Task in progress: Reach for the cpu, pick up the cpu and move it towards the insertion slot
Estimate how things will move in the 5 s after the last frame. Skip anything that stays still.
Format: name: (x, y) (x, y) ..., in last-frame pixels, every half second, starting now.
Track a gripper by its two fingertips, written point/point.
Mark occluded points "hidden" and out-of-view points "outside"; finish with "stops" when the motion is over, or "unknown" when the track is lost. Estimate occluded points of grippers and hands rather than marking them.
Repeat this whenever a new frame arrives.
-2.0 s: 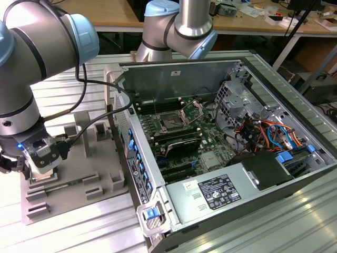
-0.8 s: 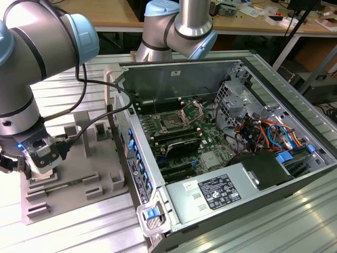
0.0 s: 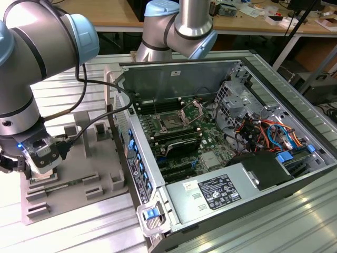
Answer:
silver square CPU: (42, 172) (41, 171) (40, 170) (40, 169) (39, 168) (39, 167) (39, 167) stops
gripper: (53, 168)/(30, 174) (53, 168)/(31, 174) (51, 165)/(28, 170) (51, 164)/(28, 169) (50, 163)/(27, 168) (50, 162)/(27, 168) (50, 162)/(26, 167) stops

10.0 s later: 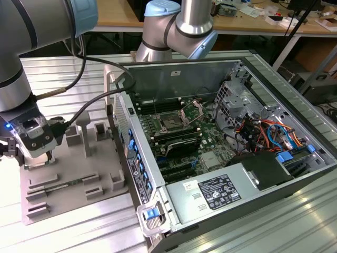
silver square CPU: (36, 160) (35, 159) (35, 157) (35, 157) (34, 156) (34, 155) (34, 154) (33, 153) stops
gripper: (48, 154)/(23, 160) (47, 154)/(23, 159) (47, 152)/(22, 158) (46, 151)/(22, 157) (46, 151)/(22, 156) (46, 150)/(21, 156) (46, 149)/(21, 155) (46, 149)/(21, 154) stops

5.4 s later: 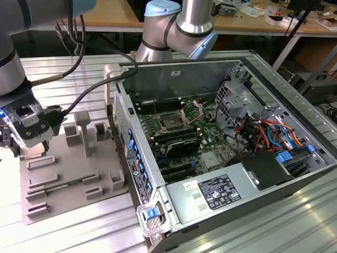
silver square CPU: (32, 150) (32, 149) (31, 148) (31, 147) (30, 146) (30, 144) (29, 143) (28, 141) (28, 140) (27, 138) (27, 137)
gripper: (44, 145)/(19, 151) (44, 144)/(19, 150) (44, 144)/(18, 149) (43, 143)/(18, 148) (43, 142)/(17, 147) (43, 140)/(16, 146) (42, 139)/(16, 144) (42, 138)/(15, 143) (41, 136)/(14, 141) (40, 134)/(13, 140) (40, 133)/(13, 138)

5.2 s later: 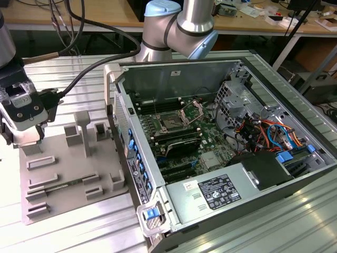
silver square CPU: (26, 137) (25, 135) (25, 133) (24, 131) (23, 129) (22, 127) (21, 125) (20, 122) (19, 120) (18, 118) (16, 116)
gripper: (40, 133)/(12, 138) (39, 131)/(12, 137) (38, 129)/(11, 135) (38, 128)/(10, 133) (37, 126)/(9, 131) (37, 124)/(8, 129) (36, 123)/(7, 128) (35, 121)/(6, 126) (34, 118)/(4, 123) (33, 116)/(3, 121) (32, 114)/(1, 119)

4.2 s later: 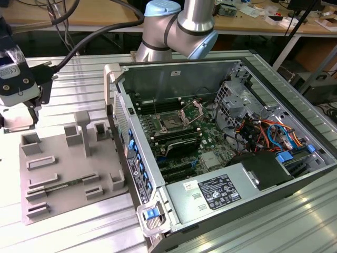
silver square CPU: (18, 119) (17, 117) (16, 115) (15, 113) (14, 110) (13, 108) (11, 105) (10, 103) (9, 100) stops
gripper: (34, 117)/(3, 122) (33, 115)/(2, 120) (32, 113)/(1, 118) (31, 111)/outside (30, 108)/outside (29, 106)/outside (28, 103)/outside (27, 101)/outside (26, 99)/outside stops

